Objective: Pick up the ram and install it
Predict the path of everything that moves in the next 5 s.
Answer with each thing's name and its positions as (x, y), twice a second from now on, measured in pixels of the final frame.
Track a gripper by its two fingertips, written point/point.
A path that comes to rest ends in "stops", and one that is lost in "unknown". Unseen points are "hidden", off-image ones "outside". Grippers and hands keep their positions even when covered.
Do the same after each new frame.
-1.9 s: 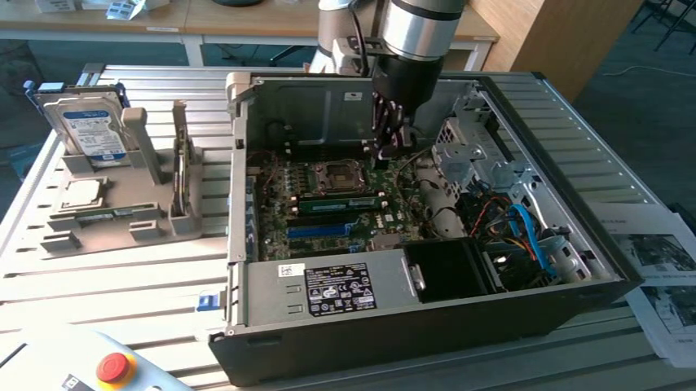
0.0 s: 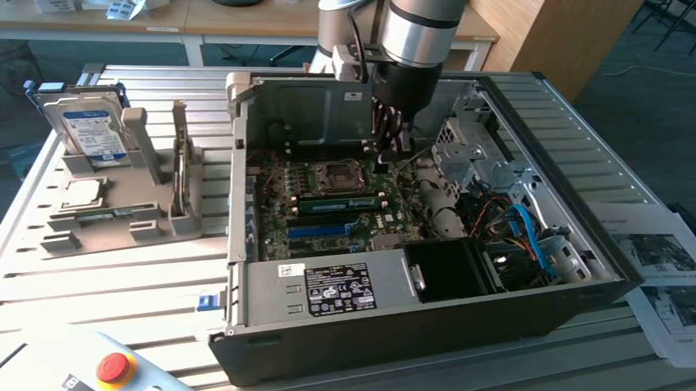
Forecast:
gripper: (378, 172)/(378, 172) (383, 172)/(383, 172) (386, 172)/(386, 172) (385, 172)/(386, 172) (385, 174)/(385, 175) (384, 178)/(384, 178) (383, 180)/(383, 180) (383, 182)/(383, 182) (382, 184)/(382, 184) stops

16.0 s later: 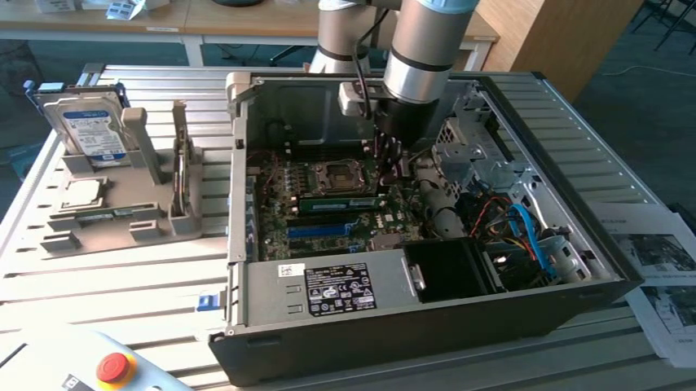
gripper: (380, 193)/(380, 193) (375, 193)/(375, 193) (362, 194)/(362, 194) (351, 194)/(351, 195) (341, 195)/(341, 195) (333, 195)/(333, 196) stops

